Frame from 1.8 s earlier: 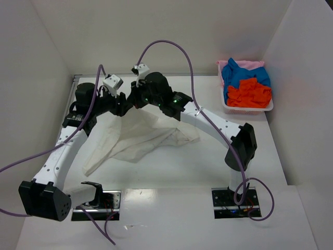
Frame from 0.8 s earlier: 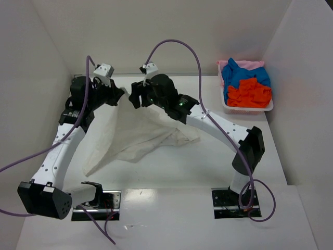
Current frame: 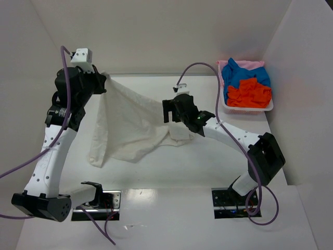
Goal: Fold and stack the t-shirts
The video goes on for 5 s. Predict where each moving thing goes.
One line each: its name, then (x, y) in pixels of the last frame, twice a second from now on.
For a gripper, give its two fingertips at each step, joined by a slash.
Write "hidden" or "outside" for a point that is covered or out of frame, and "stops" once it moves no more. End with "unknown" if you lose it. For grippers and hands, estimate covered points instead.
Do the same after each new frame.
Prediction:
white t-shirt: (133, 125) (133, 125) (133, 125) (133, 125) (133, 125) (142, 101) (145, 82) (142, 84) (146, 110) (148, 125) (151, 115)
robot's left gripper: (105, 77)/(105, 77) (103, 77)/(103, 77) (103, 77)/(103, 77) (103, 77)/(103, 77) (103, 77)/(103, 77) (94, 61)/(94, 61) (77, 42)/(77, 42) (55, 57)/(55, 57) (44, 96)/(44, 96) (70, 81)/(70, 81) (84, 80)/(84, 80)
robot's right gripper: (165, 114)/(181, 111) (167, 126)/(183, 125) (169, 132)/(185, 131) (175, 136)/(187, 135) (182, 133)/(183, 133) (198, 65)/(198, 65) (228, 14)/(228, 15) (237, 44)/(237, 44) (254, 67)/(254, 67) (218, 61)/(218, 61) (200, 69)/(200, 69)

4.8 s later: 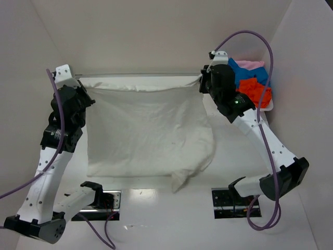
white t-shirt: (149, 130) (155, 89) (147, 112) (161, 145) (153, 138) (151, 134) (151, 129) (150, 134) stops
robot's left gripper: (84, 88)/(84, 88) (82, 65)/(82, 65) (29, 112)/(29, 112) (59, 95)/(59, 95) (89, 100)/(89, 100) (93, 96)/(93, 96) (90, 91)/(90, 91) (87, 90)/(87, 90) (87, 90)/(87, 90) (89, 90)/(89, 90) (90, 90)/(90, 90)
robot's right gripper: (202, 79)/(202, 79) (207, 44)/(208, 44) (262, 71)/(262, 71) (226, 58)/(226, 58) (197, 86)/(197, 86) (190, 81)/(190, 81) (186, 74)/(187, 74) (171, 80)/(183, 79) (182, 81)/(197, 81) (177, 90)/(190, 87) (168, 96)/(180, 89)

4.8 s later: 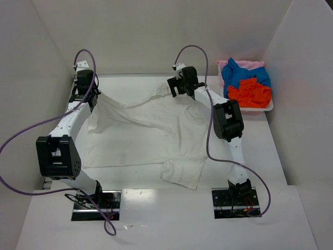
white t-shirt: (150, 135) (150, 135) (150, 135) (150, 135) (147, 126) (146, 127) (147, 129) (147, 133) (147, 135) (147, 134) (147, 131)
robot's left gripper: (90, 90)/(90, 90) (91, 91)/(91, 91) (92, 91)/(92, 91) (93, 92)/(93, 92) (88, 83)/(88, 83) (91, 90)/(91, 90) (89, 89)/(89, 89) (87, 99)/(87, 99) (86, 106)/(86, 106) (83, 93)/(83, 93) (85, 94)/(85, 94)
robot's right gripper: (171, 92)/(183, 86) (169, 96)/(181, 89) (171, 92)/(177, 88) (174, 89)/(174, 89) (183, 81)/(183, 81) (189, 78)/(189, 78) (193, 86)/(193, 86) (202, 89)/(202, 89) (204, 100)/(204, 100) (206, 97)/(206, 97) (200, 90)/(200, 90)

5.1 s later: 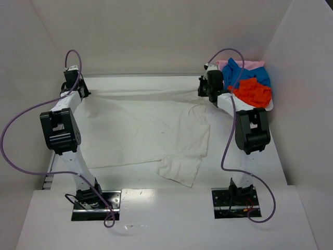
white t-shirt: (147, 130) (147, 129) (148, 129) (149, 127) (149, 131) (150, 134) (150, 135) stops
robot's left gripper: (84, 94)/(84, 94) (84, 93)/(84, 93) (86, 92)/(86, 92) (86, 86)/(86, 86) (87, 98)/(87, 98) (86, 103)/(86, 103) (88, 117)/(88, 117) (80, 119)/(93, 118) (81, 116)/(96, 112) (85, 115)/(97, 109) (94, 111)/(100, 107)
robot's right gripper: (200, 90)/(200, 90) (199, 85)/(199, 85) (200, 85)/(200, 85) (202, 85)/(202, 85) (202, 94)/(202, 94) (203, 99)/(203, 99) (202, 104)/(202, 104) (203, 106)/(203, 106) stops

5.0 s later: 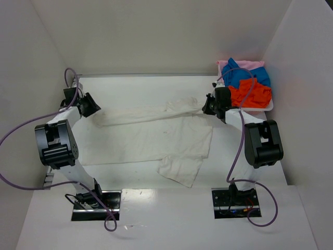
white t-shirt: (151, 137) (151, 137) (151, 137) (151, 137) (151, 137) (152, 133) (153, 124) (152, 128) (151, 133) (151, 129) (152, 124)
robot's left gripper: (95, 111)/(100, 108) (95, 117)/(103, 113) (89, 116)/(98, 113) (92, 118)/(100, 116) (96, 119)/(101, 117) (95, 117)/(95, 117) (81, 87)/(81, 87) (81, 94)/(81, 94) (83, 103)/(83, 103) (80, 82)/(80, 82) (86, 81)/(86, 81)
robot's right gripper: (203, 109)/(203, 109) (203, 108)/(203, 108) (203, 108)/(203, 108) (203, 108)/(203, 108) (203, 108)/(203, 108) (203, 106)/(203, 106) (204, 70)/(204, 70) (202, 86)/(202, 86) (203, 98)/(203, 98) (205, 88)/(205, 88) (205, 81)/(205, 81)

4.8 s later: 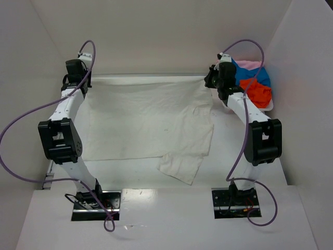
white t-shirt: (152, 123) (152, 127) (152, 128) (153, 132) (153, 134) stops
robot's left gripper: (84, 80)/(84, 80) (88, 89)/(88, 89) (90, 95)/(90, 95) (88, 99)/(88, 99) (91, 114)/(91, 114) (92, 117)/(92, 117) (88, 112)/(98, 111) (94, 99)/(109, 98) (96, 101)/(111, 100) stops
robot's right gripper: (206, 79)/(206, 79) (203, 86)/(203, 86) (203, 91)/(203, 91) (204, 100)/(204, 100) (205, 106)/(205, 106) (206, 113)/(206, 113) (202, 110)/(215, 114) (197, 91)/(211, 94) (193, 99)/(206, 101) (192, 100)/(203, 102) (187, 101)/(196, 101)

